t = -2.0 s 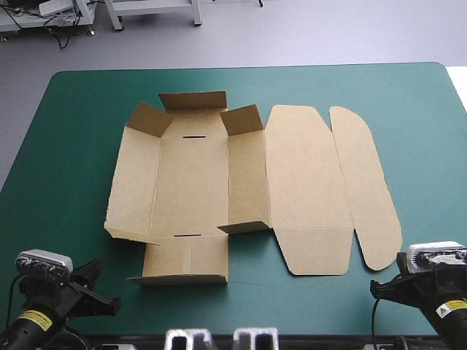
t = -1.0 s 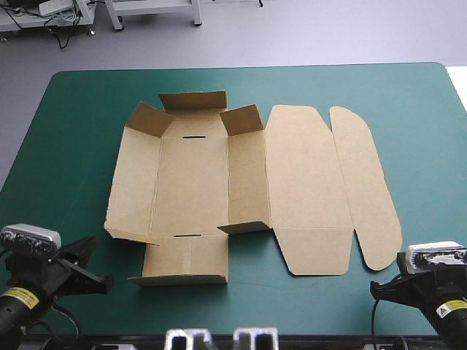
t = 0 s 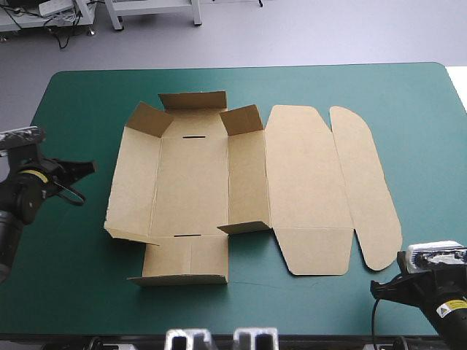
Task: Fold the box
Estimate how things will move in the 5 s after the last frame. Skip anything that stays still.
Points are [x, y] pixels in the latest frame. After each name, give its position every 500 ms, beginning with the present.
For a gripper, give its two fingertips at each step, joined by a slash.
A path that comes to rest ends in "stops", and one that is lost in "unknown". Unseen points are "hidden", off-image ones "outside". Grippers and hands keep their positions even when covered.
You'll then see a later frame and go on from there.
brown cardboard box: [250, 187] [250, 187] [250, 187] [250, 187] [247, 184] [239, 183] [254, 207] [257, 226] [260, 238] [265, 242] [267, 243]
left gripper: [69, 164]/[71, 168] [65, 171]/[68, 175] [86, 181]/[92, 181] [119, 194]/[128, 188] [130, 196]/[136, 195] [123, 163]/[129, 164] [151, 143]/[154, 147] [189, 138]/[191, 145] [216, 138]/[217, 146] [230, 143]/[230, 151] [238, 144]/[238, 152]
right gripper: [398, 253]/[404, 252] [398, 251]/[404, 250] [398, 251]/[404, 249] [398, 251]/[404, 250] [397, 253]/[403, 252] [396, 253]/[402, 252] [399, 248]/[405, 246] [408, 235]/[414, 233] [409, 200]/[415, 199] [402, 140]/[406, 142] [380, 122]/[383, 127]

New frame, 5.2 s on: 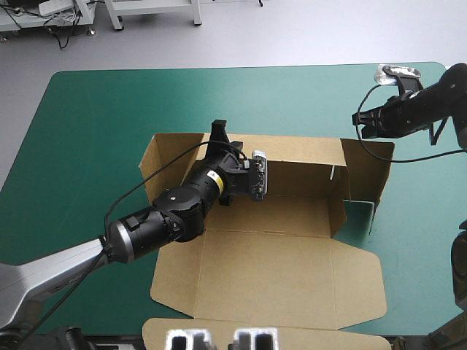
brown cardboard box: [267, 243] [264, 242] [262, 242] [263, 241] [266, 239] [272, 236] [278, 233] stops
left gripper: [239, 142]/[239, 150] [239, 141]/[238, 149] [239, 141]/[238, 149] [239, 140]/[238, 148] [240, 139]/[240, 147] [243, 138]/[242, 146] [245, 137]/[245, 145] [246, 137]/[246, 147] [265, 139]/[268, 148] [285, 142]/[290, 150] [271, 118]/[277, 124]
right gripper: [362, 131]/[365, 137] [357, 164]/[360, 170] [347, 191]/[349, 193] [339, 204]/[342, 201] [332, 196]/[338, 193] [327, 183]/[335, 179] [335, 170]/[341, 167] [335, 169]/[341, 166] [334, 170]/[339, 168] [332, 172]/[338, 169] [334, 168]/[340, 166]

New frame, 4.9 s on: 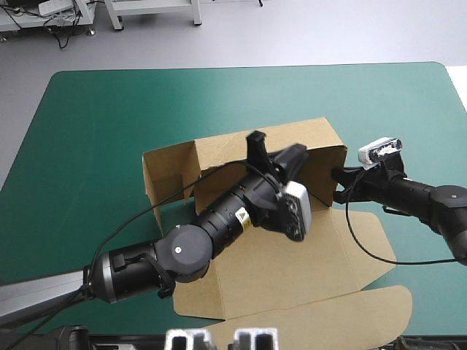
brown cardboard box: [276, 238] [287, 226] [285, 226] [283, 218] [281, 212] [280, 210] [278, 209] [263, 200] [248, 179] [239, 160] [242, 157]
left gripper: [301, 144]/[307, 151] [177, 44]/[182, 48] [83, 92]/[87, 95] [73, 126]/[76, 131] [77, 143]/[81, 149] [85, 146]/[88, 152] [89, 141]/[92, 147] [69, 120]/[74, 125] [75, 106]/[79, 112] [86, 95]/[88, 102] [114, 91]/[116, 98]
right gripper: [331, 174]/[337, 171] [343, 152]/[349, 150] [342, 137]/[349, 137] [322, 144]/[329, 142] [328, 128]/[340, 129] [326, 133]/[336, 134] [321, 143]/[328, 141] [320, 125]/[327, 124] [332, 101]/[339, 100] [335, 83]/[342, 82] [327, 81]/[335, 79]

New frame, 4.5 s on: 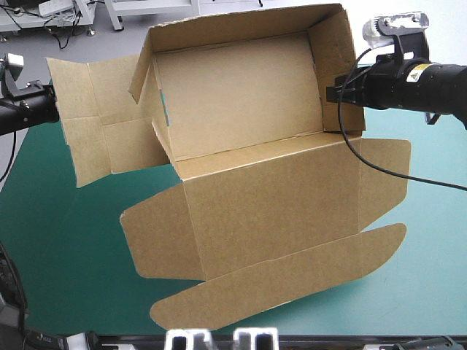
brown cardboard box: [239, 160] [242, 158] [245, 155] [242, 157] [240, 160] [235, 163] [225, 169] [219, 185] [231, 218] [236, 222] [234, 215]
left gripper: [85, 96]/[88, 102] [113, 91]/[115, 98] [141, 87]/[142, 93] [148, 89]/[150, 96] [155, 90]/[157, 98] [159, 95]/[161, 103] [145, 113]/[146, 121] [132, 123]/[134, 130] [164, 138]/[171, 140] [175, 149]/[183, 151] [181, 143]/[188, 145]
right gripper: [335, 83]/[342, 82] [328, 81]/[335, 79] [320, 79]/[328, 77] [311, 81]/[319, 79] [302, 82]/[310, 81] [292, 85]/[299, 84] [276, 95]/[283, 94] [269, 109]/[276, 108] [291, 144]/[297, 143] [291, 152]/[297, 152] [294, 154]/[301, 153]

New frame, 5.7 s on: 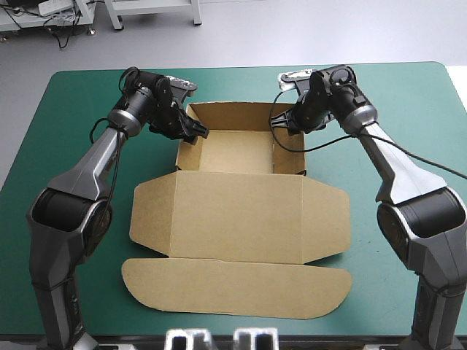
brown cardboard box: [237, 214] [238, 214] [239, 214] [243, 214] [281, 213] [374, 199] [379, 198] stops
left gripper: [177, 137]/[195, 143] [163, 95]/[176, 101] [129, 75]/[138, 83] [101, 176]/[110, 182] [79, 244]/[85, 248] [64, 266]/[70, 268] [60, 269]/[66, 272] [59, 270]/[65, 273] [71, 266]/[77, 269] [79, 266]/[85, 269] [83, 268]/[89, 272]
right gripper: [290, 133]/[304, 133] [289, 118]/[304, 118] [293, 130]/[307, 130] [296, 143]/[307, 143] [331, 143]/[337, 142] [446, 148]/[452, 148] [454, 148]/[464, 148] [453, 126]/[466, 129] [442, 159]/[451, 163] [416, 224]/[423, 224] [419, 260]/[425, 258]

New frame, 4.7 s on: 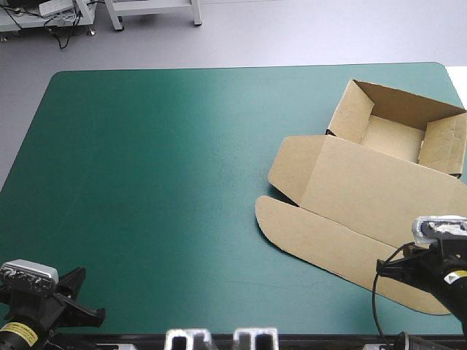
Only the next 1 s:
right gripper: [404, 248]/[410, 246] [428, 267]/[433, 265] [428, 268]/[433, 266]

